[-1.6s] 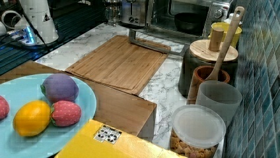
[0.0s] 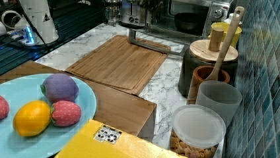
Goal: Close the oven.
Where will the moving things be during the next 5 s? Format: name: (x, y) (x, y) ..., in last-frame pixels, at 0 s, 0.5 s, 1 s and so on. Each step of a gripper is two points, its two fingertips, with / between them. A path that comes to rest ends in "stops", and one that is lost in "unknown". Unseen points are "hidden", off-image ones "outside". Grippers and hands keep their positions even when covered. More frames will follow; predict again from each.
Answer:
glass oven door: (163, 40) (163, 40) (163, 40) (163, 40) (163, 40) (163, 40) (163, 40) (163, 40) (164, 37) (166, 32) (170, 27)
robot gripper: (159, 17)/(154, 16) (159, 32)/(155, 31) (158, 45)/(155, 44) (158, 48)/(155, 47) (158, 47)/(155, 46) (157, 45)/(154, 44) (155, 43)/(152, 42) (156, 45)/(153, 44) (155, 41)/(152, 40) (156, 35)/(153, 34) (164, 22)/(160, 21)

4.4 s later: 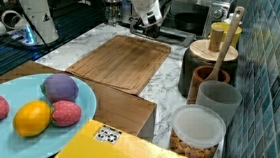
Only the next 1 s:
glass oven door: (165, 34) (169, 28) (173, 22)
robot gripper: (155, 38)/(151, 37) (162, 24)/(159, 24) (169, 11)/(166, 11)

